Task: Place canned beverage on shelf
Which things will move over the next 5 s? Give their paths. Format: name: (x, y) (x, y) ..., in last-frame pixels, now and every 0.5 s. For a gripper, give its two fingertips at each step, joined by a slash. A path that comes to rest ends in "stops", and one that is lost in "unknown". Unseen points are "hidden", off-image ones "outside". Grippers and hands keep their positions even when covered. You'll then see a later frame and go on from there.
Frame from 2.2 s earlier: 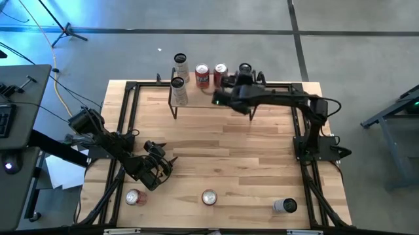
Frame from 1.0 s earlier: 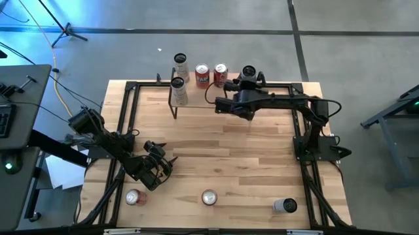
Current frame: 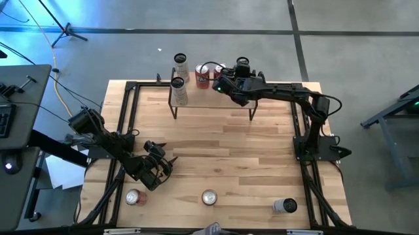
robot's right gripper: (236, 66)/(247, 69) (235, 67)/(248, 69) (237, 66)/(251, 68) (236, 70)/(253, 73) (238, 77)/(256, 79) (248, 120)/(267, 121) (260, 160)/(280, 163) (267, 166)/(286, 173) (264, 182)/(284, 189) (266, 186)/(286, 194) (269, 202)/(290, 209)

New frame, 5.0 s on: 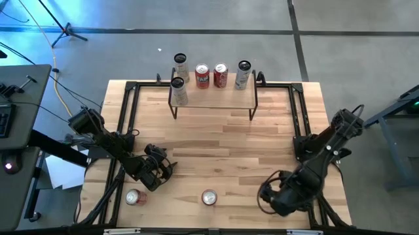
robot's right gripper: (269, 202)/(290, 209) (281, 209)/(302, 215) (279, 206)/(299, 210) (277, 204)/(296, 208) (277, 201)/(289, 204) (257, 175)/(268, 174) (238, 144)/(248, 140) (233, 131)/(243, 126) (232, 129)/(241, 124) (230, 128)/(241, 123) (230, 136)/(245, 128)

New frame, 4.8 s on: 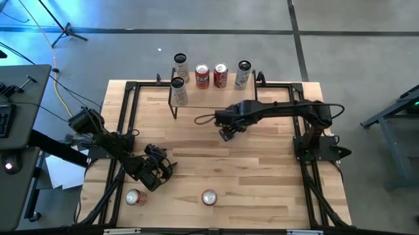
slim silver can with black lid: hidden (234, 128) (234, 128) (233, 129) (232, 130) (231, 129) (235, 120) (239, 111) (243, 102) (245, 97) (244, 94)
robot's right gripper: (230, 132)/(242, 124) (227, 143)/(244, 137) (229, 138)/(245, 135) (226, 131)/(241, 127) (228, 128)/(237, 126) (225, 130)/(235, 127) (226, 124)/(237, 121) (236, 111)/(247, 110) (239, 99)/(250, 99) (241, 92)/(252, 94) (240, 90)/(250, 92)

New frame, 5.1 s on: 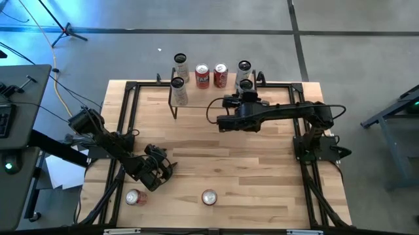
robot's right gripper: (239, 90)/(250, 92) (239, 89)/(249, 91) (238, 87)/(249, 89) (238, 86)/(249, 88) (238, 87)/(250, 89) (237, 88)/(251, 91) (234, 90)/(252, 92) (237, 120)/(255, 121) (234, 163)/(251, 161) (231, 179)/(247, 173) (220, 186)/(235, 181)

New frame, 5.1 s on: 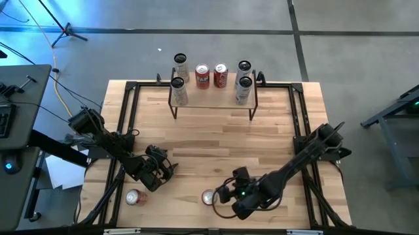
robot's right gripper: (217, 189)/(232, 184) (213, 194)/(229, 193) (212, 196)/(227, 195) (213, 201)/(229, 200) (210, 208)/(225, 206) (209, 209)/(223, 204) (206, 200)/(219, 193) (205, 205)/(212, 190) (210, 215)/(208, 195) (208, 202)/(215, 182) (217, 197)/(228, 179)

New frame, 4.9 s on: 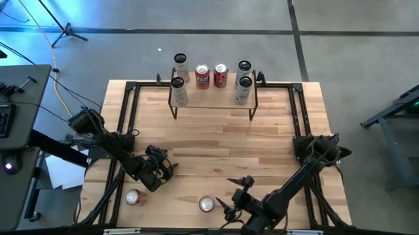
robot's right gripper: (217, 197)/(227, 179) (216, 196)/(228, 179) (212, 194)/(224, 178) (212, 193)/(224, 177) (217, 190)/(230, 175) (216, 191)/(229, 176) (214, 196)/(226, 181) (215, 184)/(228, 171) (204, 192)/(214, 172) (203, 205)/(210, 184) (213, 207)/(217, 187)

